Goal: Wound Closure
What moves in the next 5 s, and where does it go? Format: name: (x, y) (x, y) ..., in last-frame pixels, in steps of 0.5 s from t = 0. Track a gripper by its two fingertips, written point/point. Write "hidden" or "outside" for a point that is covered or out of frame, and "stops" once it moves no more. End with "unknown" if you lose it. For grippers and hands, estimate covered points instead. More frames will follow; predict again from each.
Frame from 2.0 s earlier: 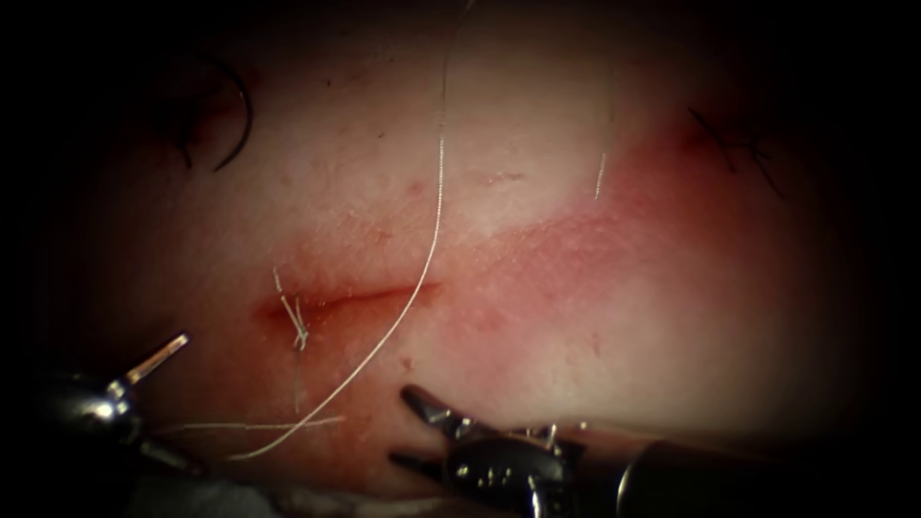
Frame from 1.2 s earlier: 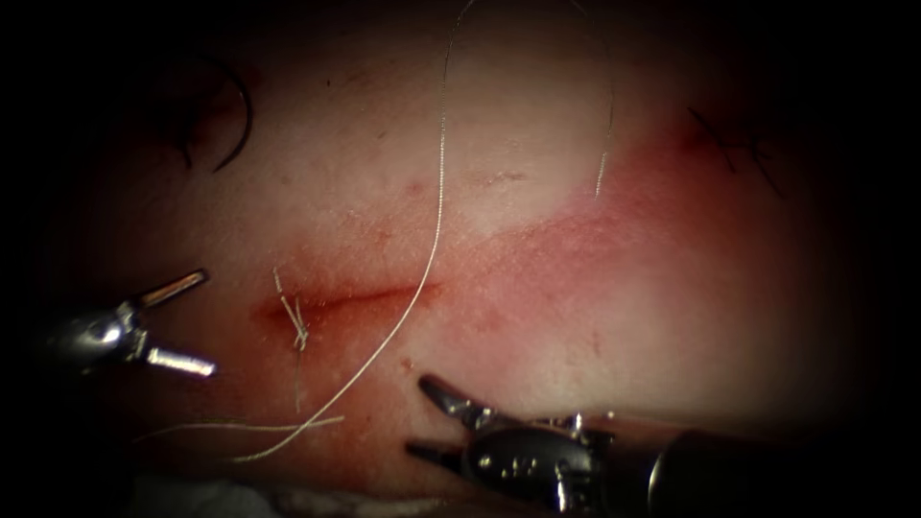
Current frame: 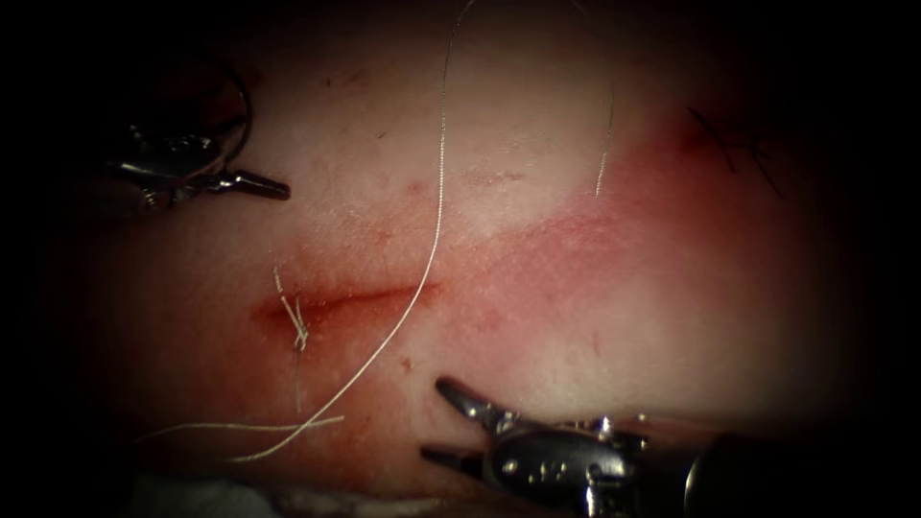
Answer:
curved suture needle: (242, 109) (245, 122) (247, 135) (263, 109) (278, 190) (302, 235) (322, 252) (324, 262) (322, 259) (321, 259) (330, 259)
white suture thread: (427, 268) (414, 278) (401, 289) (397, 289) (393, 292) (389, 295) (378, 296) stops
left gripper: (243, 119)/(288, 193) (248, 129)/(288, 197) (252, 140)/(288, 201) (255, 163)/(259, 176) (266, 256)/(269, 269) (296, 304)/(299, 315) (312, 319)/(315, 329) (319, 327)/(322, 335) (317, 322)/(319, 332) (315, 322)/(318, 332) (286, 258)/(327, 335)
right gripper: (439, 383)/(422, 453) (437, 384)/(420, 454) (435, 386)/(419, 455) (435, 386)/(419, 456) (433, 338)/(393, 419) (378, 288)/(324, 355) (327, 246)/(278, 312) (325, 187)/(266, 248) (341, 187)/(283, 243) (335, 187)/(279, 242) (331, 189)/(309, 209)

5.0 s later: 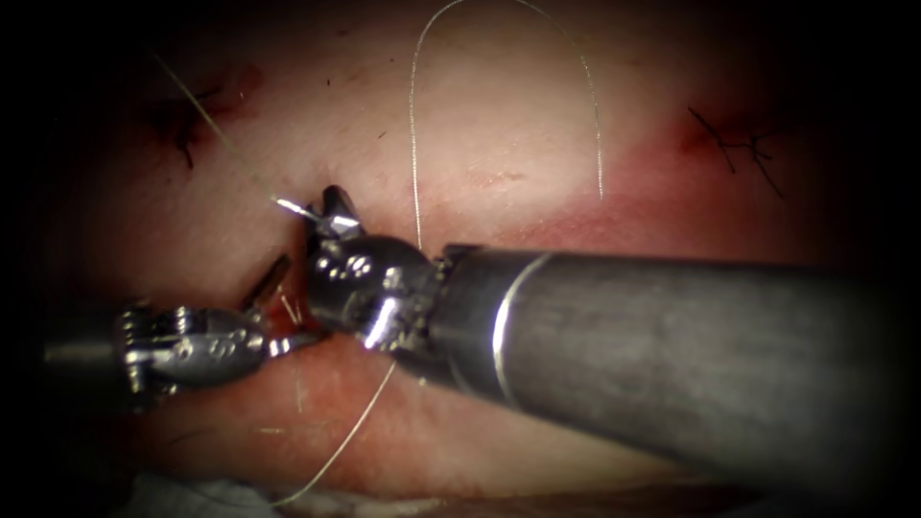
curved suture needle: (330, 259) (387, 256) (442, 277) (442, 320) (408, 365) (390, 394) (369, 397) (357, 399) (360, 402) (362, 405) (372, 376)
white suture thread: (378, 296) (376, 286) (368, 251) (369, 245) (369, 261) (364, 279) stops
left gripper: (286, 258)/(327, 335) (204, 250)/(252, 371) (286, 307)/(304, 385) (359, 323)/(362, 405) (387, 332)/(396, 418) (410, 384)/(412, 403) (391, 378)/(392, 394) (380, 374)/(380, 389) (381, 378)/(382, 392) (382, 381)/(383, 395) (351, 343)/(364, 405)
right gripper: (331, 189)/(309, 209) (361, 178)/(344, 209) (403, 200)/(398, 229) (397, 258)/(402, 287) (356, 315)/(363, 342) (337, 348)/(347, 377) (356, 291)/(355, 360) (357, 268)/(349, 362) (332, 282)/(324, 376) (315, 279)/(308, 365) (331, 295)/(330, 336)

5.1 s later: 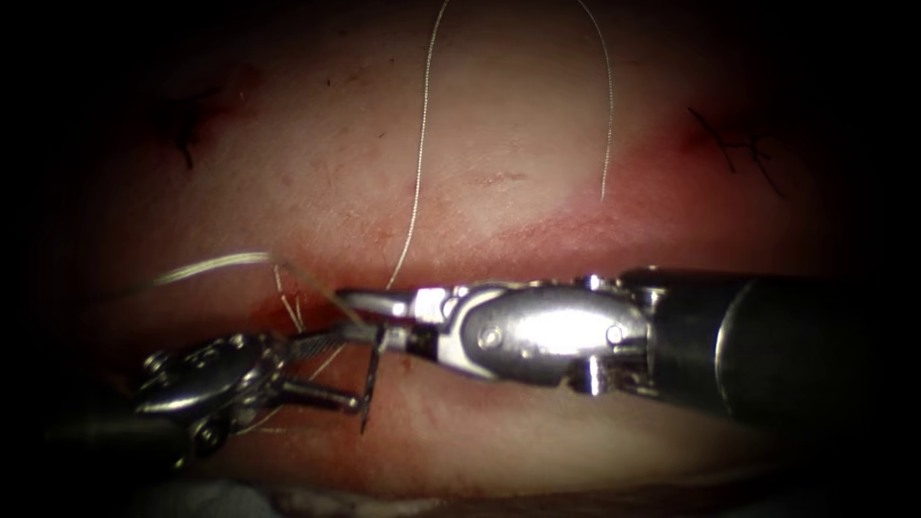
curved suture needle: (374, 368) (367, 265) (359, 268) (351, 270) (347, 275) (341, 269) (343, 276) (344, 321) (347, 355) (330, 351) (329, 347)
white suture thread: (357, 279) (360, 285) (360, 292) (361, 299) (361, 304) (361, 304) (361, 307) (362, 322) stops
left gripper: (344, 334)/(360, 407) (335, 321)/(364, 410) (351, 326)/(378, 409) (366, 332)/(393, 408) (377, 337)/(401, 407) (380, 340)/(404, 410) (381, 341)/(403, 410) (380, 346)/(400, 412) (381, 357)/(401, 420) (387, 371)/(405, 426) (386, 369)/(405, 424)
right gripper: (335, 299)/(335, 329) (324, 216)/(325, 246) (317, 221)/(320, 248) (311, 227)/(314, 250) (308, 233)/(312, 255) (301, 226)/(307, 248) (305, 232)/(311, 253) (297, 302)/(305, 316) (302, 343)/(311, 358) (284, 336)/(291, 352) (283, 343)/(290, 356)

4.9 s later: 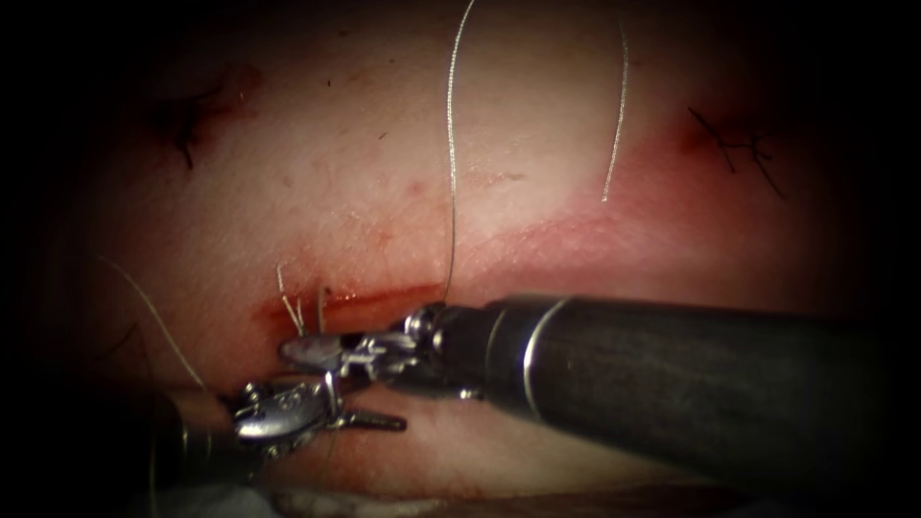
curved suture needle: (325, 350) (343, 335) (337, 337) (334, 337) (338, 335) (348, 336) (363, 337) (367, 340) (366, 329) (377, 329) (358, 308)
white suture thread: (364, 325) (368, 319) (369, 318) (370, 317) (371, 317) (370, 317) (367, 317) (367, 317) (367, 312) (367, 311) (363, 305)
left gripper: (386, 370)/(406, 426) (386, 364)/(400, 417) (361, 357)/(380, 396) (346, 352)/(368, 383) (345, 351)/(366, 383) (343, 348)/(364, 382) (340, 345)/(360, 380) (340, 344)/(360, 380) (345, 345)/(364, 380) (353, 345)/(368, 384) (355, 349)/(374, 387)
right gripper: (279, 347)/(286, 360) (299, 328)/(307, 341) (295, 333)/(302, 346) (293, 334)/(300, 346) (298, 332)/(305, 344) (309, 334)/(316, 347) (325, 337)/(332, 350) (331, 338)/(338, 353) (327, 321)/(334, 337) (343, 318)/(348, 335) (319, 284)/(324, 303)

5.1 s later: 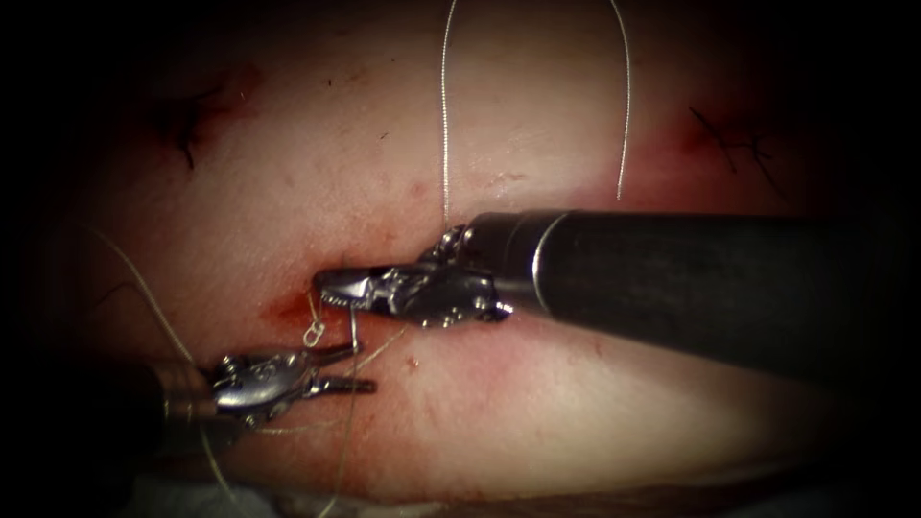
curved suture needle: (354, 304) (344, 268) (342, 246) (342, 246) (339, 253) (341, 262) (340, 301) (351, 325) (344, 320) stops
white suture thread: (363, 304) (363, 285) (365, 268) (365, 254) (362, 240) (361, 236) (359, 233) (359, 252) (377, 253) (386, 248) (386, 253)
left gripper: (355, 350)/(376, 387) (361, 348)/(376, 387) (363, 347)/(376, 387) (360, 346)/(372, 386) (355, 344)/(366, 384) (352, 344)/(363, 383) (348, 345)/(360, 384) (353, 358)/(363, 398) (328, 381)/(339, 420) (305, 348)/(324, 394) (312, 327)/(322, 378)
right gripper: (314, 278)/(319, 296) (303, 240)/(308, 260) (302, 208)/(306, 230) (302, 201)/(306, 223) (299, 206)/(302, 229) (297, 216)/(300, 240) (307, 256)/(310, 283) (318, 283)/(329, 328) (376, 276)/(388, 331) (439, 283)/(455, 340) (446, 331)/(463, 387)

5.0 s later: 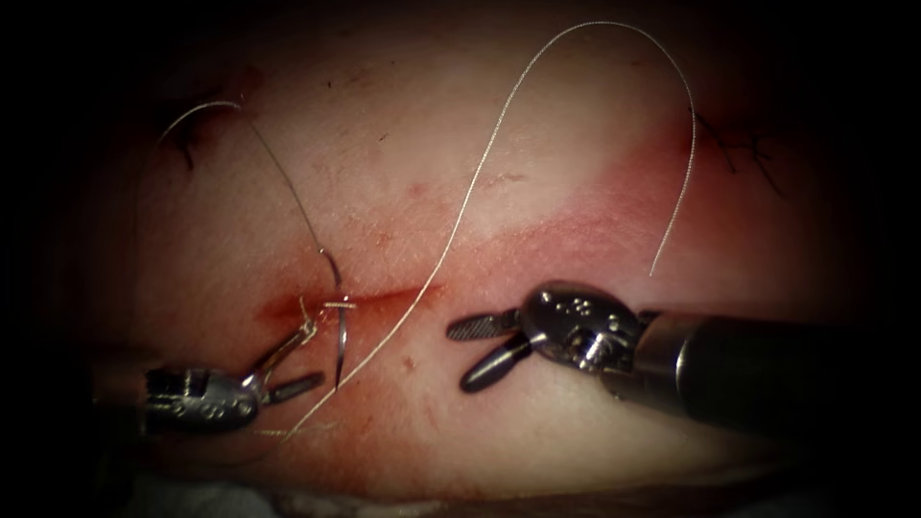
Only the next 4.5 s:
curved suture needle: (341, 317) (341, 317) (341, 317) (340, 326) (331, 327) (289, 291) (276, 255) (372, 311) (400, 330) (406, 331)
left gripper: (312, 327)/(322, 378) (324, 337)/(338, 367) (334, 315)/(357, 373) (347, 357)/(362, 392) (346, 386)/(355, 405) (293, 367)/(305, 392) (276, 346)/(291, 374) (377, 393)/(389, 416) (403, 405)/(413, 429) (412, 407)/(420, 430)
right gripper: (446, 331)/(463, 387) (455, 345)/(472, 403) (453, 354)/(472, 410) (459, 349)/(478, 405) (461, 345)/(479, 402) (449, 342)/(463, 407) (442, 337)/(454, 404) (431, 296)/(439, 356) (399, 283)/(401, 328) (378, 294)/(377, 340)

